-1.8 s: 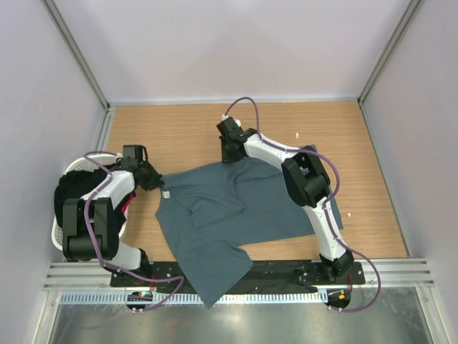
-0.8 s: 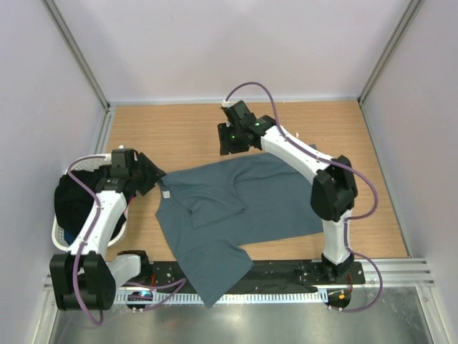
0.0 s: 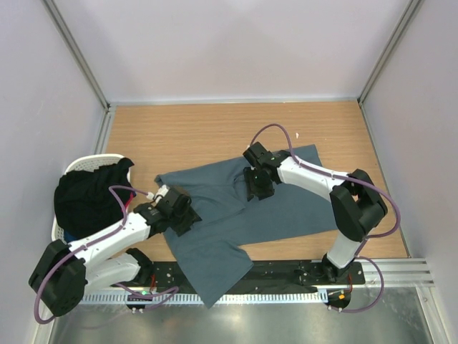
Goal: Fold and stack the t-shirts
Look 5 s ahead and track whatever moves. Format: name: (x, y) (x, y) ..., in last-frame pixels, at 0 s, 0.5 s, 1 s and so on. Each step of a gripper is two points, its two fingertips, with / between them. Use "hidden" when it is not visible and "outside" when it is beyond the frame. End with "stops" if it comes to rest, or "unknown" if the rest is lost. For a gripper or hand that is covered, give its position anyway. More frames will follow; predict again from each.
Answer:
robot's left gripper: (190, 226)/(199, 218) (193, 226)/(198, 221) (195, 223)/(195, 223) (195, 223)/(195, 223) (199, 218)/(199, 218) (205, 222)/(205, 222) (211, 224)/(211, 224) (213, 225)/(213, 225) (206, 225)/(215, 218) (169, 177)/(179, 165) (168, 183)/(177, 175)
robot's right gripper: (249, 200)/(259, 199) (242, 200)/(250, 200) (239, 202)/(247, 202) (241, 206)/(245, 206) (240, 200)/(240, 200) (243, 194)/(243, 194) (247, 193)/(247, 193) (250, 192)/(250, 192) (251, 194)/(251, 194) (250, 187)/(257, 186) (251, 163)/(257, 163)

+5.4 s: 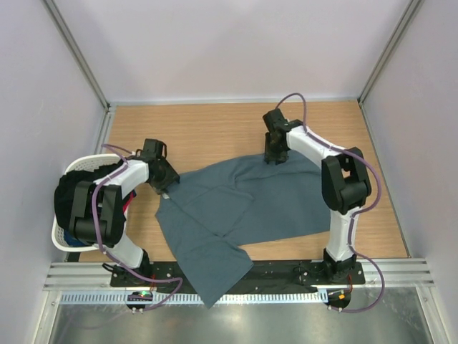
robot's left gripper: (168, 190)/(177, 182) (199, 164)/(216, 159) (237, 178)/(249, 179) (231, 180)/(241, 182) (232, 185)/(235, 186) (232, 187)/(232, 187) (231, 188)/(231, 188) (231, 195)/(231, 195) (219, 180)/(234, 181) (185, 180)/(201, 173) (180, 181)/(195, 173)
robot's right gripper: (269, 162)/(276, 163) (316, 158)/(324, 161) (324, 166)/(331, 170) (323, 165)/(329, 169) (318, 170)/(323, 174) (320, 171)/(320, 171) (325, 172)/(325, 172) (326, 173)/(326, 173) (327, 171)/(327, 171) (328, 173)/(328, 174) (329, 179)/(329, 179)

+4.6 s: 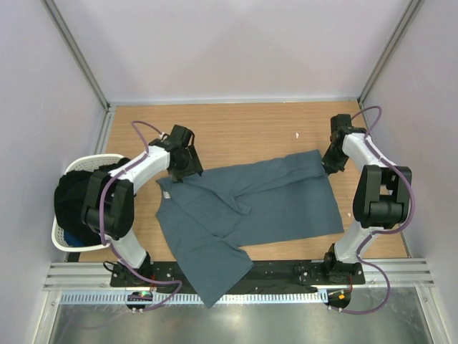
blue-grey t-shirt: (242, 215) (242, 216) (242, 216) (242, 216) (242, 216) (241, 209) (239, 191) (239, 186) stops
robot's left gripper: (184, 181)/(199, 174) (179, 181)/(194, 174) (176, 182)/(191, 175) (174, 182)/(189, 175) (180, 186)/(183, 184) (180, 178)/(181, 178) (185, 154)/(186, 154) (168, 144)/(184, 136) (173, 248)/(187, 236) (179, 258)/(191, 248) (183, 262)/(190, 255)
robot's right gripper: (329, 173)/(329, 173) (329, 182)/(329, 183) (330, 181)/(330, 181) (328, 188)/(331, 190) (316, 153)/(321, 155) (306, 168)/(309, 169) (313, 150)/(316, 152) (311, 123)/(332, 134) (316, 193)/(338, 207) (320, 198)/(340, 213) (323, 193)/(343, 208)

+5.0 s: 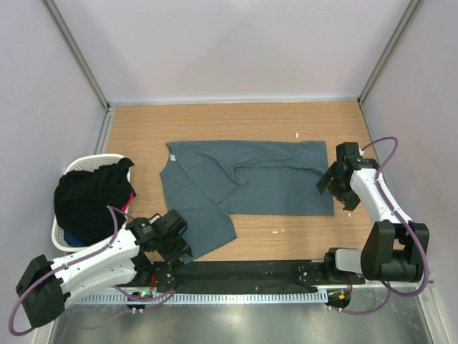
blue-grey t-shirt: (239, 186) (239, 185) (240, 185) (241, 183) (246, 178) (248, 173) (248, 167) (247, 163) stops
robot's left gripper: (183, 262)/(190, 255) (184, 255)/(184, 255) (187, 242)/(187, 242) (184, 237)/(184, 237) (191, 192)/(191, 192) (203, 153)/(203, 153) (200, 135)/(200, 135) (188, 121)/(188, 121) (183, 118)/(183, 118) (176, 117)/(176, 117) (178, 118)/(178, 118)
robot's right gripper: (323, 193)/(343, 208) (324, 196)/(344, 211) (327, 212)/(339, 223) (331, 210)/(333, 213) (334, 206)/(334, 206) (334, 196)/(334, 196) (335, 187)/(335, 187) (334, 178)/(334, 178) (332, 171)/(332, 171) (330, 166)/(330, 166) (328, 164)/(328, 164)

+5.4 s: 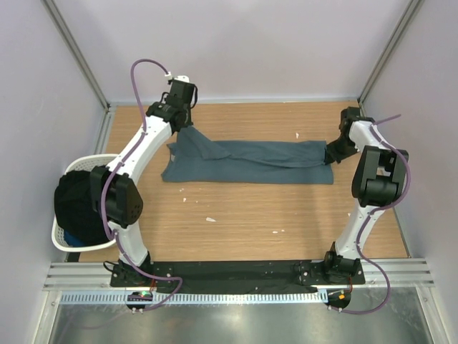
robot's left gripper: (180, 121)/(180, 121) (184, 127)/(184, 127) (185, 127)/(185, 127) (191, 144)/(191, 144) (189, 155)/(189, 155) (185, 158)/(185, 158) stops
robot's right gripper: (327, 164)/(327, 164) (326, 159)/(328, 161) (326, 142)/(335, 151) (265, 133)/(275, 140) (220, 153)/(228, 157) (211, 154)/(218, 158) (205, 156)/(215, 161) (204, 156)/(214, 161) (209, 159)/(210, 160) (214, 159)/(214, 159) (228, 144)/(228, 144)

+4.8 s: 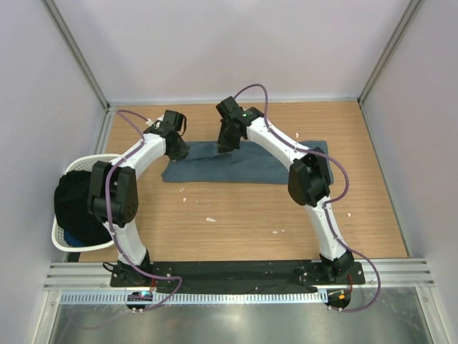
blue-grey t-shirt: (248, 162) (248, 162) (248, 162) (248, 162) (248, 162) (248, 162) (245, 161) (242, 161) (242, 161) (245, 167) (240, 184)
robot's left gripper: (183, 157)/(183, 157) (184, 157)/(184, 157) (183, 167)/(183, 167) (175, 160)/(188, 153) (193, 153)/(194, 152) (194, 160)/(195, 160) (189, 158)/(191, 157) (186, 147)/(202, 130) (192, 157)/(202, 138) (191, 166)/(204, 150) (199, 148)/(218, 140)
robot's right gripper: (221, 151)/(221, 151) (236, 157)/(236, 157) (232, 159)/(232, 159) (223, 160)/(223, 160) (226, 162)/(226, 162) (226, 155)/(226, 155) (268, 138)/(284, 138) (274, 157)/(293, 147) (278, 159)/(288, 141) (278, 177)/(287, 160) (248, 212)/(263, 198)

